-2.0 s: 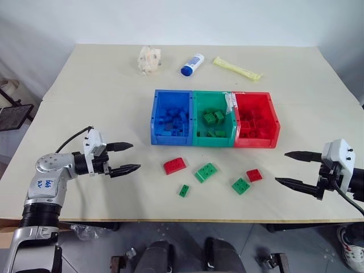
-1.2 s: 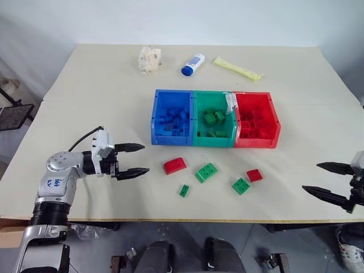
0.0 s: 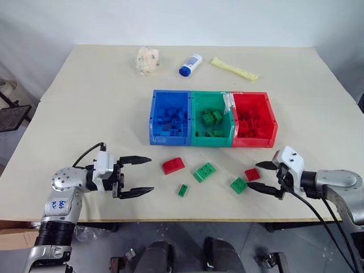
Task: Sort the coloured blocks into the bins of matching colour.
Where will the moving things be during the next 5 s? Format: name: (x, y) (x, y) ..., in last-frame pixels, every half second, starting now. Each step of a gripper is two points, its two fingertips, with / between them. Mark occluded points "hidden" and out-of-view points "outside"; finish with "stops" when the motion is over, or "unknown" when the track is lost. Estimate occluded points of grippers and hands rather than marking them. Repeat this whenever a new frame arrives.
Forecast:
small red square block: (253, 175) (251, 169) (261, 105) (242, 125) stops
green square block: (239, 185) (237, 185) (237, 185) (238, 185) (239, 185) (239, 185) (239, 184) (235, 178) (222, 129) (206, 124) (210, 126)
left gripper: (152, 160)/(154, 188) (149, 158)/(152, 185) (143, 154)/(149, 181) (142, 151)/(150, 177) (144, 151)/(152, 178) (145, 153)/(152, 179) (147, 164)/(153, 192) (147, 165)/(153, 193) (148, 158)/(155, 185) (148, 153)/(155, 180) (148, 153)/(153, 179)
right gripper: (255, 164)/(246, 183) (250, 163)/(244, 174) (265, 98)/(254, 110) (258, 107)/(242, 126) (261, 149)/(254, 174) (275, 162)/(269, 190) (240, 170)/(236, 193) (237, 171)/(233, 185) (227, 120)/(220, 134) (226, 109)/(218, 131) (253, 135)/(247, 163)

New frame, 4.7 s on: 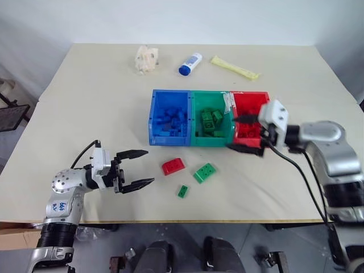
green square block: (209, 126) (211, 127) (211, 127) (210, 127) (208, 126) (207, 126) (209, 125) (212, 122) (211, 122) (213, 122) (216, 123)
large green curved block: (204, 173) (205, 173) (205, 173) (203, 173) (200, 173) (202, 153) (210, 124) (211, 130) (210, 130) (212, 130) (216, 131)
left gripper: (149, 152)/(155, 179) (147, 153)/(152, 180) (146, 154)/(151, 181) (146, 158)/(153, 186) (147, 162)/(154, 190) (148, 161)/(155, 189) (150, 156)/(156, 183) (149, 157)/(156, 184) (155, 175)/(165, 203) (167, 178)/(177, 208) (178, 177)/(188, 207)
right gripper: (232, 119)/(225, 146) (266, 146)/(262, 174) (279, 160)/(275, 188) (247, 162)/(245, 184) (215, 165)/(215, 181) (208, 147)/(206, 161) (219, 112)/(213, 130) (229, 124)/(226, 149) (252, 148)/(253, 175) (255, 151)/(258, 179) (254, 152)/(258, 180)

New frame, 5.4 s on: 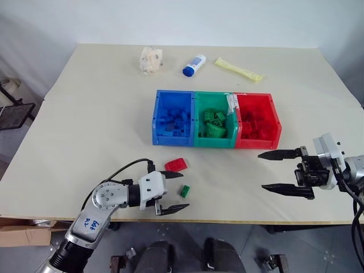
small narrow green block: (185, 191) (185, 191) (184, 187) (183, 181) (203, 149) (224, 117) (221, 116) (218, 116) (222, 116) (224, 116) (227, 117)
large red curved block: (176, 166) (177, 166) (177, 166) (177, 166) (179, 166) (179, 165) (176, 166) (174, 166) (177, 166) (179, 165) (199, 149)
left gripper: (184, 175)/(190, 204) (189, 183)/(192, 205) (190, 182)/(192, 194) (190, 179)/(192, 185) (209, 140)/(215, 156) (229, 101)/(239, 129) (182, 130)/(189, 156) (135, 169)/(138, 195) (151, 160)/(156, 186) (174, 157)/(179, 176) (196, 144)/(199, 156)
right gripper: (258, 156)/(262, 186) (259, 158)/(262, 188) (264, 158)/(265, 187) (268, 157)/(268, 187) (277, 147)/(269, 173) (287, 135)/(270, 158) (280, 134)/(269, 159) (273, 143)/(270, 171) (266, 145)/(265, 174) (263, 150)/(260, 178) (271, 147)/(265, 175)

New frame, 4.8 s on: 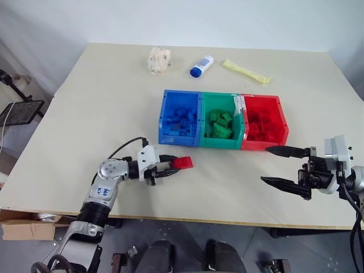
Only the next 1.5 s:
large red curved block: (181, 163) (226, 128) (253, 117) (257, 119)
left gripper: (179, 158)/(181, 169) (222, 123)/(226, 136) (255, 91)/(265, 111) (252, 95)/(262, 122)
right gripper: (264, 149)/(260, 177) (282, 144)/(271, 170) (287, 140)/(273, 166) (285, 135)/(272, 162)

